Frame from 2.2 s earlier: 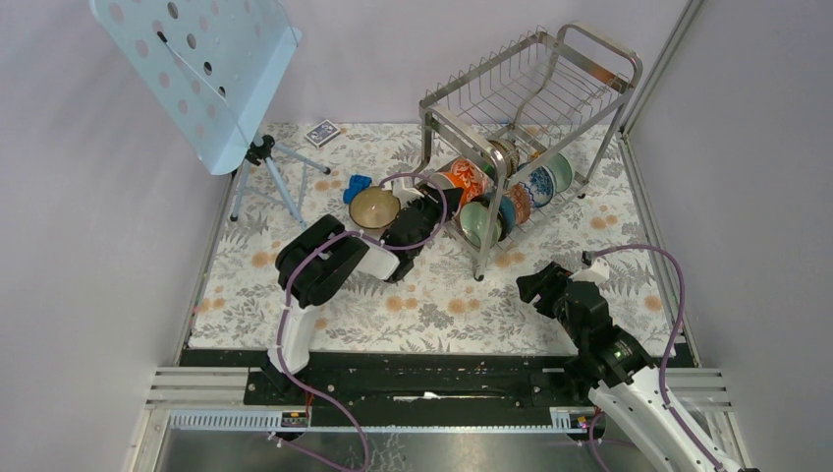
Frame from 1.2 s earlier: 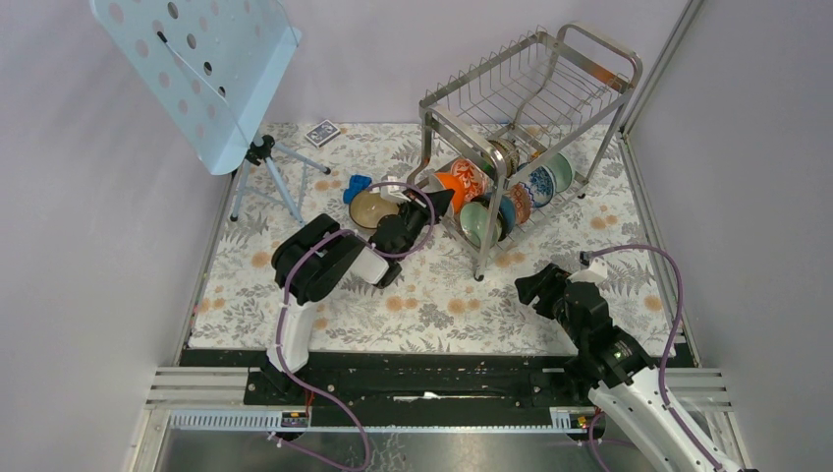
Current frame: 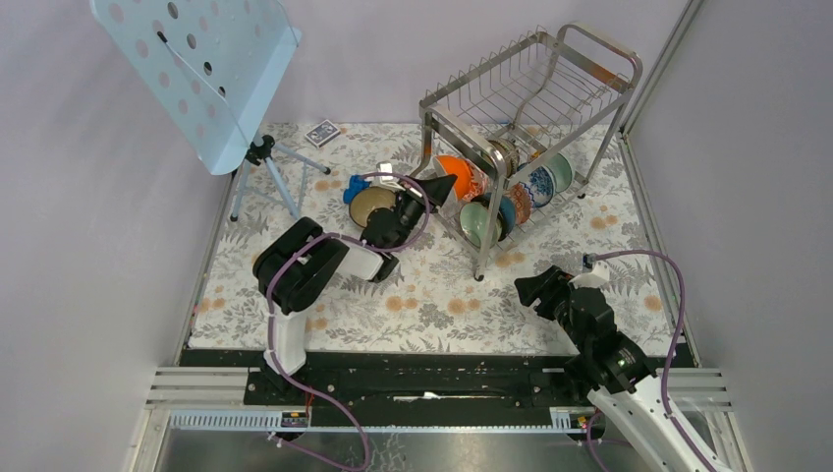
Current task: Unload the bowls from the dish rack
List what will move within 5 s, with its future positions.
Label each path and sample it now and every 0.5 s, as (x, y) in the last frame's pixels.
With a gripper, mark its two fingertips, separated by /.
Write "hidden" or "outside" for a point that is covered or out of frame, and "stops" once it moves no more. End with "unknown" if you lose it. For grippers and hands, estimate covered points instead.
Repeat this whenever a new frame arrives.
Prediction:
orange bowl with white inside: (452, 177) (449, 188) (427, 220) (405, 252) (388, 272) (396, 286) (413, 298) (424, 334) (432, 359) (433, 361) (435, 354)
robot's left gripper: (453, 173)/(453, 173) (450, 185)/(450, 185) (433, 220)/(433, 220) (408, 253)/(408, 253) (399, 286)/(399, 286) (407, 315)/(408, 315) (416, 329)/(416, 329) (415, 365)/(415, 365) (419, 386)/(418, 386) stops
robot's right gripper: (517, 280)/(536, 288) (515, 279)/(537, 288) (519, 281)/(544, 296) (516, 284)/(543, 300) (497, 294)/(526, 305) (488, 300)/(515, 307) (461, 324)/(491, 321) (456, 313)/(484, 309) (449, 332)/(471, 323) (446, 345)/(457, 339) (455, 347)/(455, 347)

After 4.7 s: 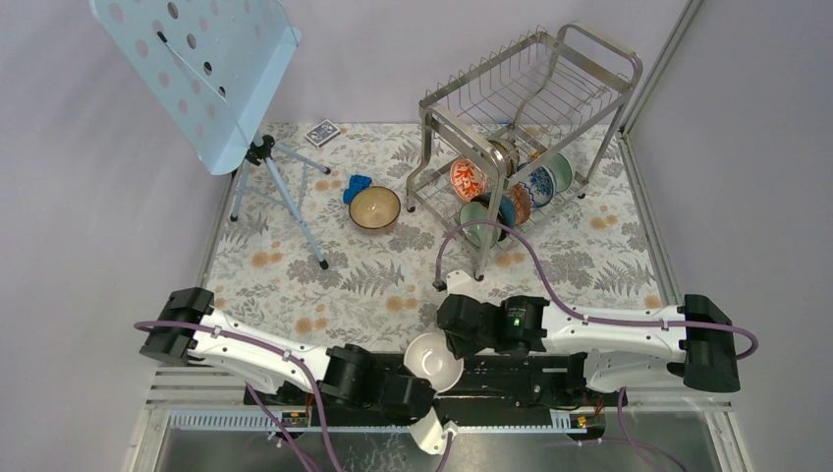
orange bowl with white inside: (433, 361) (436, 348) (447, 332) (457, 322) (449, 318) (443, 315) (439, 314) (431, 312) (415, 308) (361, 278) (314, 270)
robot's left gripper: (420, 387)/(419, 387) (432, 361)/(424, 391) (410, 316)/(436, 352) (398, 296)/(436, 306) (392, 303)/(428, 295) (396, 310)/(422, 309) (406, 313)/(418, 313) (412, 312)/(412, 312) (393, 312)/(393, 312) (338, 287)/(338, 287) (295, 289)/(295, 288)
robot's right gripper: (448, 346)/(456, 342) (457, 342)/(457, 342) (472, 321)/(472, 321) (485, 319)/(485, 319) (474, 318)/(474, 318) (469, 316)/(469, 316) (465, 315)/(465, 315) (459, 314)/(460, 314) (436, 317)/(470, 315) (435, 333)/(465, 325) (435, 344)/(464, 332)

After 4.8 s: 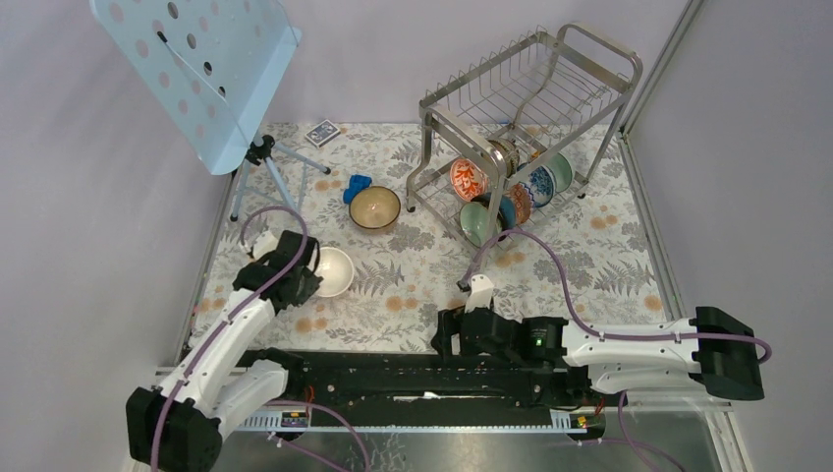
orange bowl with white inside: (331, 271) (280, 266) (276, 260) (271, 259) (270, 259) (269, 259) hidden (269, 259) stops
robot's left gripper: (310, 289)/(310, 289) (267, 291)/(267, 290) (271, 283)/(271, 283) (267, 284)/(267, 281) (264, 291)/(266, 269) (265, 293)/(272, 255) (295, 266)/(320, 239) (332, 273)/(364, 262) (375, 265)/(408, 267) (387, 263)/(420, 264) (418, 246)/(444, 237)
robot's right gripper: (432, 341)/(462, 331) (441, 348)/(469, 336) (444, 350)/(472, 338) (447, 351)/(475, 340) (447, 351)/(476, 339) (448, 349)/(476, 337) (449, 347)/(478, 335) (458, 324)/(490, 315) (480, 301)/(514, 297) (496, 277)/(528, 280) (520, 273)/(545, 285)

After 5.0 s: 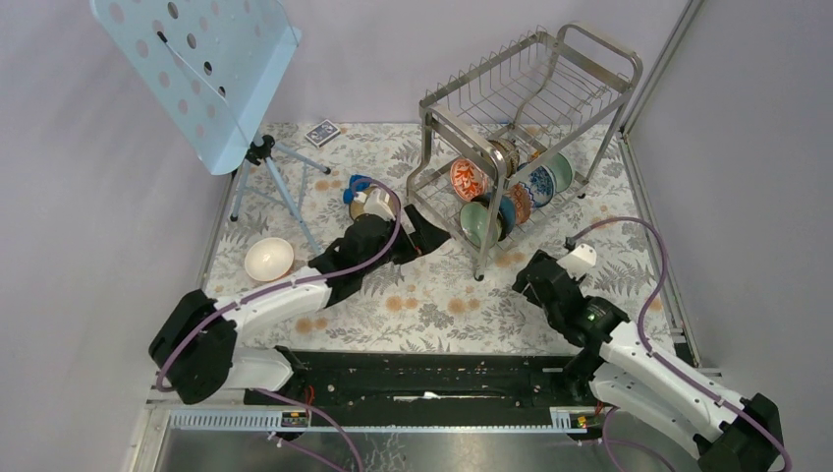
robot's left gripper: (424, 244)/(448, 234) (452, 233)/(467, 219) (471, 218)/(481, 207) (481, 219)/(490, 211) (487, 219)/(495, 214) (490, 216)/(497, 212) (495, 215)/(497, 213) (490, 217)/(492, 216) (482, 215)/(483, 214) (477, 213)/(477, 212) (466, 213)/(467, 212)

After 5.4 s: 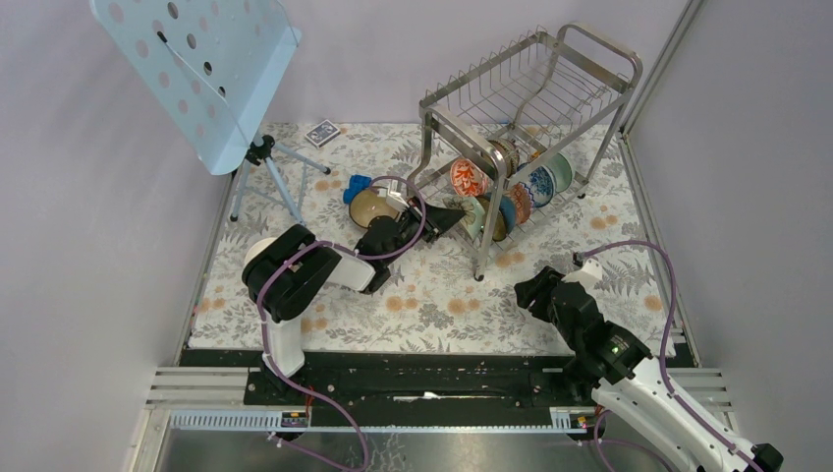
pale green bowl: (472, 216) (470, 211) (468, 205) (462, 206) (431, 234) (407, 260) (418, 290) (429, 319) (430, 324) stops
robot's left gripper: (463, 210)/(463, 210) (462, 207)/(463, 206) (461, 198)/(461, 198) (455, 203)/(455, 203) (415, 239)/(416, 239) (406, 275)/(408, 275) (419, 326)/(420, 328) (422, 345)/(421, 347) (411, 342)/(410, 344) (414, 344)/(413, 346) (415, 348)/(414, 349)
robot's right gripper: (517, 285)/(534, 293) (517, 285)/(534, 292) (517, 285)/(534, 292) (516, 284)/(535, 291) (497, 293)/(520, 296) (475, 311)/(495, 311) (486, 306)/(509, 307) (484, 307)/(506, 305) (465, 312)/(486, 305) (449, 311)/(468, 303) (448, 315)/(462, 309)

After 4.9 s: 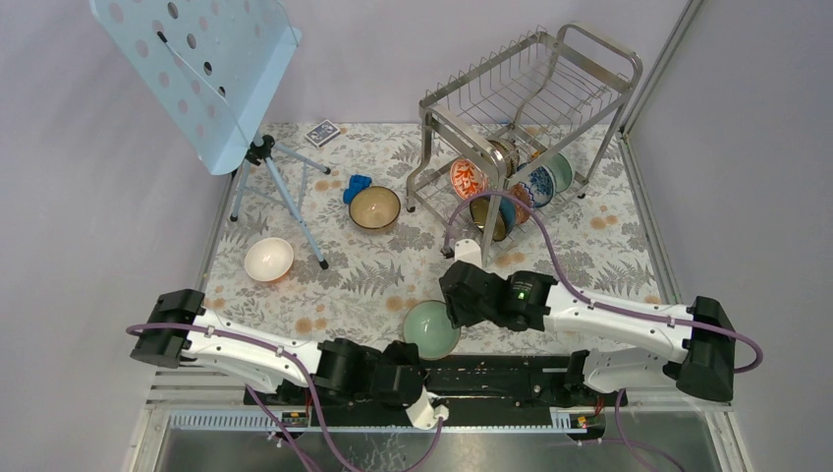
pale green bowl: (431, 330) (430, 330) (433, 326) (448, 316) (458, 314) (455, 309) (453, 305) (450, 306) (449, 306) (440, 304) (424, 303)
robot's left gripper: (415, 347)/(414, 349) (415, 349)/(414, 350) (422, 331)/(411, 356) (411, 302)/(428, 344) (403, 282)/(438, 293) (414, 299)/(444, 298) (422, 302)/(440, 303) (425, 303)/(432, 304) (426, 305)/(431, 306) (423, 305)/(423, 305) (379, 285)/(379, 285)
robot's right gripper: (449, 313)/(463, 308) (449, 318)/(453, 316) (452, 317)/(453, 316) (474, 299)/(477, 298) (484, 308)/(486, 308) (478, 305)/(480, 305) (475, 303)/(477, 303) (473, 305)/(475, 305) (471, 304)/(473, 304) (450, 306)/(477, 305) (456, 305)/(487, 297)

